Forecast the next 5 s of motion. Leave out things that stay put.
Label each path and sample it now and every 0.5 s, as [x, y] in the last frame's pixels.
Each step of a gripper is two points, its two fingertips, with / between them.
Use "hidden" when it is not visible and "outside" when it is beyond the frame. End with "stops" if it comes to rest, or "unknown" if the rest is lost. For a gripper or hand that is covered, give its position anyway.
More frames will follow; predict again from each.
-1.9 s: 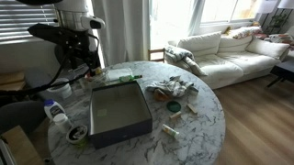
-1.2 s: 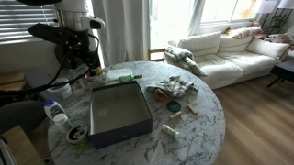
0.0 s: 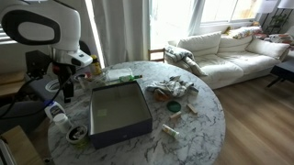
gripper: [68, 102]/[63, 90] [62, 117]/[60, 104] [58, 122]/[59, 108] [56, 125]/[57, 111] [54, 129]/[55, 115] [57, 124]/[57, 117] [47, 102]/[47, 102] [53, 98]/[52, 93] [60, 118]/[60, 105] [59, 124]/[60, 111] [56, 124]/[58, 114]

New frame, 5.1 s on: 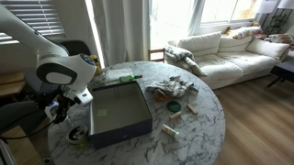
white pill bottle: [63, 121] [64, 118] [69, 92] [85, 96] [101, 100] [109, 100] [113, 100] stops
gripper: [56, 123]/[58, 114] [57, 117]/[57, 110] [61, 91]/[60, 84] [87, 91]/[86, 85] [97, 100]/[96, 93] [99, 100]/[98, 90] [85, 100]/[85, 87] [89, 99]/[89, 86] [102, 96]/[98, 84] [113, 103]/[108, 93] [119, 107]/[111, 97]

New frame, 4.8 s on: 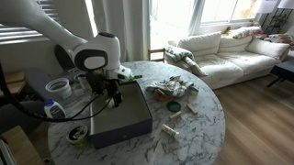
white pill bottle: [114, 100] [114, 100] [114, 101] [115, 101] [115, 103] [115, 96] [116, 93] hidden hidden hidden hidden
gripper: [117, 106]/[110, 97] [119, 105]/[112, 96] [123, 103]/[115, 95] [124, 104]/[117, 97] [126, 105]/[121, 101] [127, 95]/[121, 92] [127, 89]/[121, 86] [130, 86]/[124, 83] [135, 83]/[128, 81] [132, 86]/[125, 85] [130, 84]/[123, 84]

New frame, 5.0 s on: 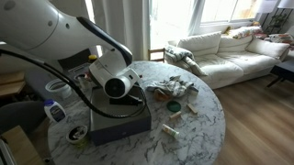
gripper: [130, 84]/[123, 84] [128, 85]/[120, 86] [125, 88]/[117, 90] [128, 86]/[115, 91] [131, 72]/[117, 76] [134, 69]/[119, 72] [134, 71]/[118, 74] [121, 76]/[103, 75] [111, 93]/[92, 89] [107, 98]/[88, 93] [91, 114]/[74, 103]

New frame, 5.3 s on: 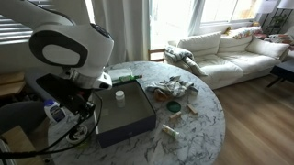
open green tin can: [78, 137] [78, 137] [78, 137] [78, 137] [78, 137] [78, 138] [72, 138] [59, 132] [66, 118] [90, 107] [101, 110]
gripper: [79, 121]/[63, 108] [65, 134]/[49, 119] [73, 140]/[58, 127] [79, 147]/[65, 133] [85, 149]/[74, 136] [91, 147]/[83, 138] [86, 140]/[84, 138] [67, 140]/[65, 138] [75, 121]/[72, 120] [106, 108]/[104, 106] [122, 116]/[121, 115]

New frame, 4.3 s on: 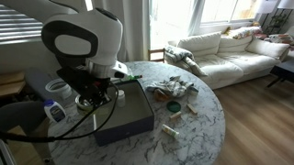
open green tin can: [86, 105] [97, 109] [109, 112] [119, 115] [119, 115] [119, 115] hidden hidden hidden hidden hidden
dark blue open box: [122, 112] [122, 112] [122, 112] [122, 112] [122, 112] [122, 112] [122, 112] [122, 111] [122, 109] [120, 108] [114, 103]
gripper: [95, 109]/[93, 108] [121, 113]/[120, 111] [122, 118]/[120, 115] [128, 113]/[122, 104] [128, 125]/[120, 109] [127, 134]/[121, 116] [131, 135]/[127, 121] [130, 131]/[129, 128] [129, 130]/[129, 128] [129, 128]/[129, 127] [125, 124]/[125, 122]

